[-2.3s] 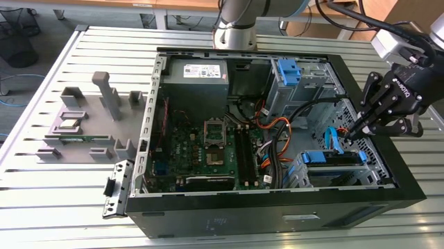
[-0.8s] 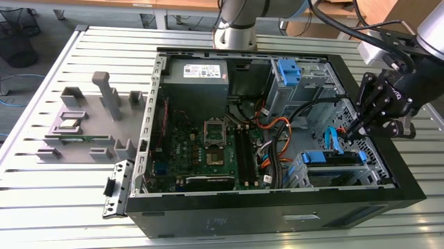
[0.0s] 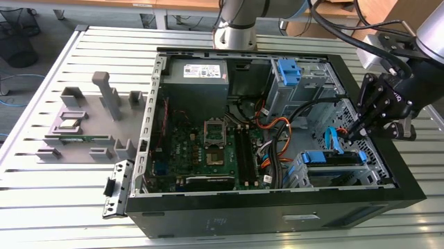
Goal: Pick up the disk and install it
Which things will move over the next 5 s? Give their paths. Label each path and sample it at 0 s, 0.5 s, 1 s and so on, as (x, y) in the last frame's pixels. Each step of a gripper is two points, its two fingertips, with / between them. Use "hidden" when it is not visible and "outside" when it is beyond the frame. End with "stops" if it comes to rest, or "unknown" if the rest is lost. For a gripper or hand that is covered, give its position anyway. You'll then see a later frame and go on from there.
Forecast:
gripper: (356, 133)/(357, 136) (356, 133)/(357, 136) (355, 134)/(356, 137) (355, 134)/(357, 138) (355, 134)/(357, 138) (355, 134)/(357, 138) (356, 134)/(357, 137) (358, 132)/(359, 136) (358, 135)/(359, 139) (357, 138)/(359, 141) (358, 141)/(360, 145)

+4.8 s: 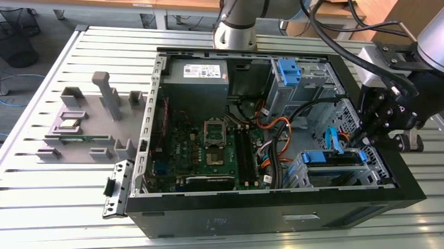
gripper: (358, 140)/(360, 144) (358, 143)/(359, 147) (357, 144)/(359, 148) (356, 146)/(358, 150) stops

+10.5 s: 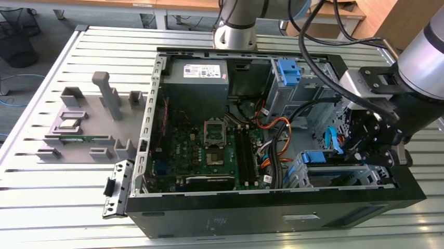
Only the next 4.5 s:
gripper: (349, 147)/(354, 158) (351, 145)/(356, 156) (354, 141)/(359, 153) (355, 140)/(361, 151) (352, 140)/(358, 151) stops

